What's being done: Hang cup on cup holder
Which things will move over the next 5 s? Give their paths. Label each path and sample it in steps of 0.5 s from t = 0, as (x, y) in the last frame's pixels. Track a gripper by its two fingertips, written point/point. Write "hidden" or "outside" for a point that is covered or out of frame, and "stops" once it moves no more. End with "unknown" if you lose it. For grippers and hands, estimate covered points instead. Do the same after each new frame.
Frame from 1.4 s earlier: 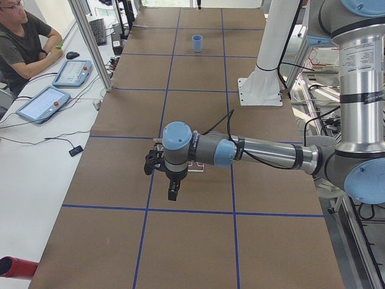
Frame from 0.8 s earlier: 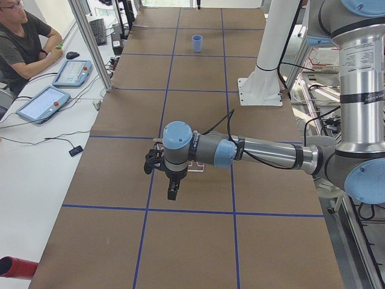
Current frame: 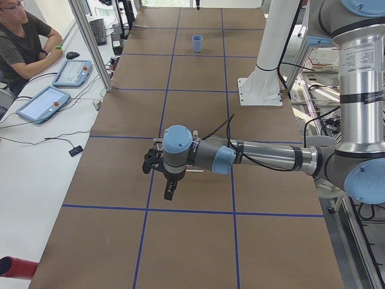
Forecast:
light blue cup: (197, 43) (197, 43) (197, 43) (197, 43) (197, 43) (197, 43) (197, 42) (197, 40) (196, 37) (192, 33) (186, 30)
robot's left gripper: (170, 196)/(176, 176) (166, 194)/(173, 174) (165, 188)/(172, 169) (165, 185)/(172, 166) (164, 184)/(172, 166) (163, 183)/(171, 164) (163, 182)/(171, 164) (163, 181)/(171, 163) (160, 177)/(168, 159) (149, 152)/(156, 134) (148, 125)/(151, 107)
robot's right gripper: (197, 10)/(197, 5) (197, 11)/(196, 7) (195, 19)/(194, 15) (193, 28)/(192, 24) (194, 35)/(194, 30) (196, 37)/(195, 32) (197, 38)/(196, 35) (197, 37)/(197, 37) (195, 31)/(195, 31) (192, 28)/(192, 28) (187, 27)/(187, 27)

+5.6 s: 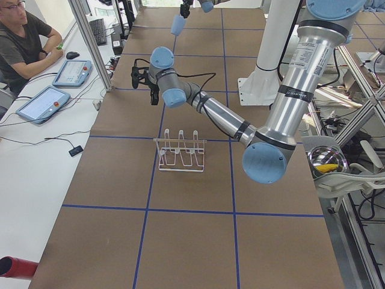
light blue cup: (178, 25) (183, 26) (187, 28) (192, 26) (197, 22) (198, 16) (202, 15) (204, 15) (206, 15) (204, 16) (200, 16)
robot's left gripper: (153, 103)/(153, 86) (164, 87)/(162, 70) (177, 74)/(173, 57) (184, 60)/(180, 42) (190, 46)/(185, 29) (195, 40)/(188, 23) (199, 34)/(191, 18) (204, 33)/(195, 17) (207, 31)/(198, 16) (208, 29)/(200, 15) (209, 26)/(201, 16)
robot's right gripper: (180, 23)/(181, 23) (182, 24)/(182, 24) (189, 29)/(190, 29) (194, 27)/(194, 28) (199, 25)/(200, 26) (200, 21)/(200, 22) (205, 21)/(206, 22) (206, 21)/(206, 21) (208, 22)/(208, 22) (209, 21)/(209, 22) (205, 18)/(208, 24)

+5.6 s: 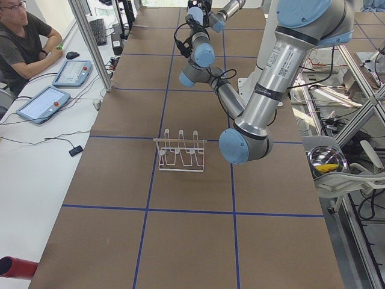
light blue cup: (195, 16) (181, 41) (167, 66) (164, 87) (165, 99) (166, 110) (165, 118) (162, 121) (163, 123) (165, 126) (166, 130)
robot's left gripper: (199, 29)/(191, 17) (180, 49)/(177, 35) (166, 73)/(165, 59) (164, 94)/(165, 84) (167, 109)/(169, 100) (167, 116)/(168, 107) (163, 120)/(164, 110) (159, 122)/(160, 112) (159, 124)/(160, 114) (161, 127)/(162, 117) (162, 130)/(163, 120)
robot's right gripper: (198, 10)/(203, 25) (189, 16)/(190, 28) (182, 18)/(182, 24) (178, 18)/(177, 17) (177, 17)/(176, 14) (176, 16)/(175, 12) (175, 12)/(173, 8) (180, 11)/(178, 7) stops

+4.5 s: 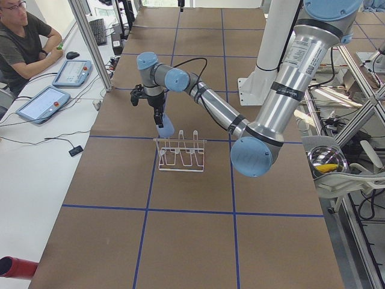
light blue cup: (165, 126) (166, 130) (168, 134) (169, 137) (169, 137) (169, 137) hidden hidden hidden hidden hidden
robot's left gripper: (161, 127)/(162, 117) (162, 130)/(163, 120) (162, 132)/(163, 122) (162, 130)/(164, 117) (159, 138)/(164, 123) (153, 171)/(161, 153) (156, 180)/(165, 162) (161, 180)/(168, 161) (161, 181)/(168, 162) (164, 188)/(170, 168) (166, 191)/(171, 171)
robot's right gripper: (181, 12)/(179, 7) (181, 12)/(179, 7) (181, 12)/(179, 7) (182, 11)/(179, 6) (181, 11)/(179, 6) (181, 8)/(179, 3) (181, 4)/outside (186, 3)/outside (188, 4)/outside (192, 5)/outside (194, 3)/outside

